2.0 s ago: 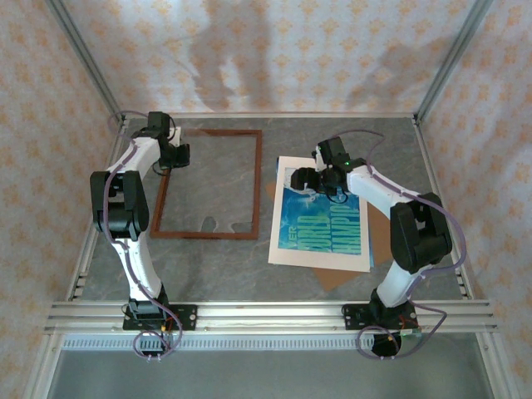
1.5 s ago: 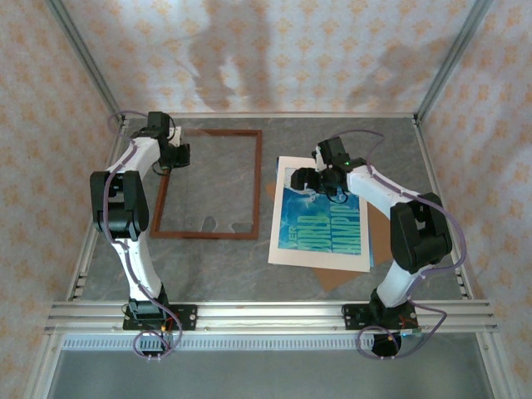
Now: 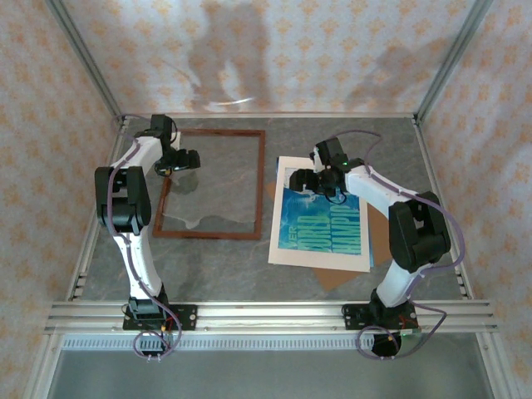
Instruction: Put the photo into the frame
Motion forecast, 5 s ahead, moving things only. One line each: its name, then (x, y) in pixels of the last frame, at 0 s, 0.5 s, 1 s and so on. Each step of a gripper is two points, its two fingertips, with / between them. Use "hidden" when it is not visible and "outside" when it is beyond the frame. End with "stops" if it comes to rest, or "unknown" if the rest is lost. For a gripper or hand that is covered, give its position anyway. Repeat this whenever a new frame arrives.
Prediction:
robot's left gripper: (172, 170)/(195, 166) (168, 169)/(192, 165) (176, 169)/(200, 163) (267, 193)/(290, 195) (275, 198)/(299, 204) (273, 201)/(296, 207) stops
robot's right gripper: (294, 186)/(315, 189) (294, 186)/(315, 189) (297, 182)/(319, 185) (350, 168)/(375, 179) (354, 188)/(377, 199) (351, 194)/(371, 204) (353, 195)/(368, 203) (348, 192)/(362, 199) (341, 196)/(355, 204) (333, 202)/(344, 206) (345, 205)/(349, 205)

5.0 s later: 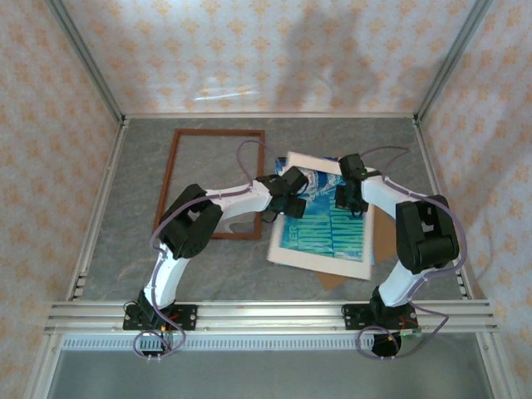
white mat border: (323, 214) (325, 216) (326, 218) (327, 219) (326, 218) (325, 215) (325, 215) (325, 208) (326, 200) (326, 193) (320, 161)
robot's left gripper: (274, 203)/(297, 209) (272, 201)/(296, 206) (282, 204)/(304, 210) (285, 206)/(306, 212) (285, 206)/(306, 212) (285, 206)/(306, 212) (285, 206)/(306, 212) (284, 206)/(306, 212) (283, 204)/(306, 210) (257, 173)/(283, 171) (268, 165)/(290, 160)
robot's right gripper: (345, 204)/(349, 205) (349, 202)/(359, 204) (371, 176)/(387, 188) (365, 175)/(380, 187) (365, 175)/(377, 187) (359, 174)/(370, 186) (359, 177)/(368, 193) (366, 178)/(371, 194) (365, 187)/(365, 187) (354, 146)/(354, 146) (346, 112)/(346, 112)

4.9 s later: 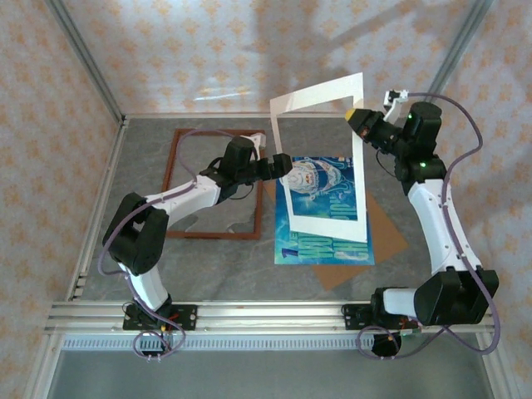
white mat border: (322, 162) (314, 159) (318, 163) (312, 167) (307, 170) (302, 170) (282, 171) (262, 172) (242, 172) (229, 172) (218, 172)
robot's left gripper: (267, 167)/(290, 162) (274, 164)/(289, 159) (275, 163)/(285, 161) (274, 160)/(285, 159) (270, 170)/(277, 170) (262, 170)/(266, 170) (245, 157)/(248, 157) (221, 154)/(224, 155) (197, 156)/(199, 157) (169, 155)/(172, 156) (166, 157)/(169, 158)
robot's right gripper: (347, 115)/(347, 115) (345, 109)/(345, 109) (342, 114)/(342, 114) (333, 117)/(333, 117) (333, 122)/(334, 122) (323, 124)/(329, 132) (321, 120)/(340, 137) (333, 112)/(355, 127) (317, 114)/(335, 129) (315, 122)/(335, 137) (315, 126)/(335, 140)

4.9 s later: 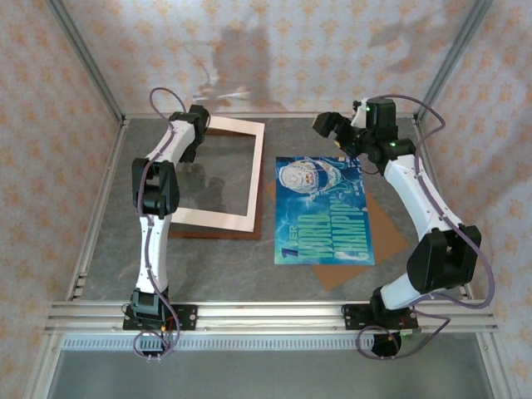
white mat border: (219, 171) (217, 173) (216, 175) (215, 179) stops
robot's left gripper: (168, 157)/(170, 158) (165, 160)/(167, 161) (165, 160)/(170, 162) (165, 167)/(170, 170) (164, 166)/(173, 172) (164, 162)/(179, 171) (171, 163)/(191, 166) (273, 191)/(293, 194) (282, 194)/(302, 197) stops
robot's right gripper: (315, 125)/(335, 140) (314, 127)/(334, 141) (314, 128)/(334, 142) (314, 128)/(334, 142) (313, 130)/(333, 144) (313, 132)/(333, 146) (316, 142)/(338, 156) (350, 168)/(373, 183) (347, 159)/(368, 170) (345, 160)/(362, 169) (343, 161)/(356, 170)

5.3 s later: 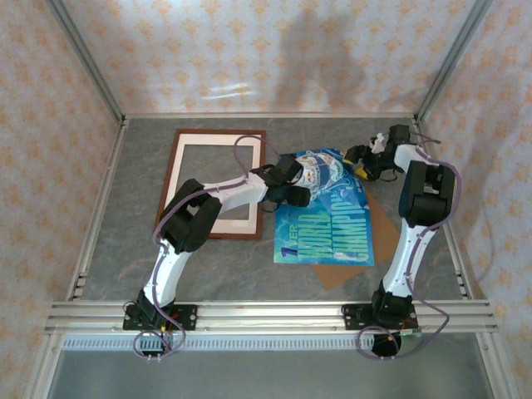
blue photo print with white back: (320, 209) (321, 209) (320, 212) (319, 215) (316, 214) (310, 200) (308, 199) (307, 197) (302, 194) (296, 184) (283, 154)
robot's left gripper: (286, 197)/(305, 200) (286, 197)/(305, 199) (286, 197)/(305, 199) (287, 197)/(306, 199) (288, 197)/(306, 200) (304, 196)/(327, 200) (314, 202)/(331, 207) (323, 197)/(337, 201) (326, 201)/(326, 201) (307, 185)/(307, 185) (270, 147)/(270, 147)
robot's right gripper: (344, 160)/(355, 171) (344, 155)/(355, 171) (352, 156)/(360, 176) (353, 163)/(359, 183) (352, 180)/(353, 181) (342, 158)/(342, 158) (339, 150)/(339, 150) (338, 150)/(338, 150) (334, 146)/(341, 154) (360, 90)/(377, 110) (364, 93)/(387, 110)

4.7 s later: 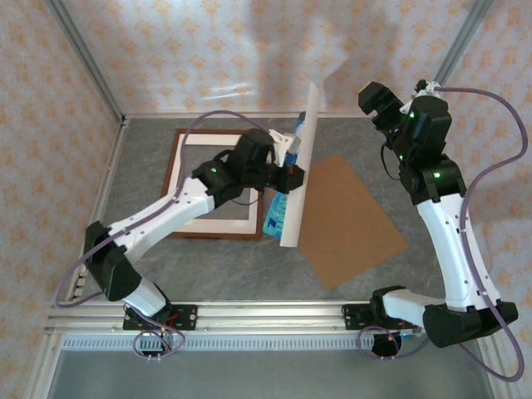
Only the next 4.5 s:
blue photo print with white back: (294, 172) (275, 141) (243, 176) (230, 177) (222, 180) (220, 181) (219, 182) (218, 182) stops
robot's left gripper: (305, 176)/(305, 176) (244, 144)/(244, 144) (211, 169)/(211, 169) (191, 169)/(191, 169) (187, 169)/(188, 169) (187, 168)/(187, 168) (188, 169)/(188, 169) (184, 171)/(191, 172) (183, 181)/(197, 182) (173, 178)/(198, 180)
robot's right gripper: (369, 88)/(389, 107) (361, 95)/(385, 111) (352, 105)/(375, 120) (335, 115)/(357, 128) (323, 123)/(346, 136) (321, 126)/(344, 139) (320, 129)/(343, 141) (319, 129)/(342, 141) (316, 132)/(339, 144) (316, 132)/(339, 144)

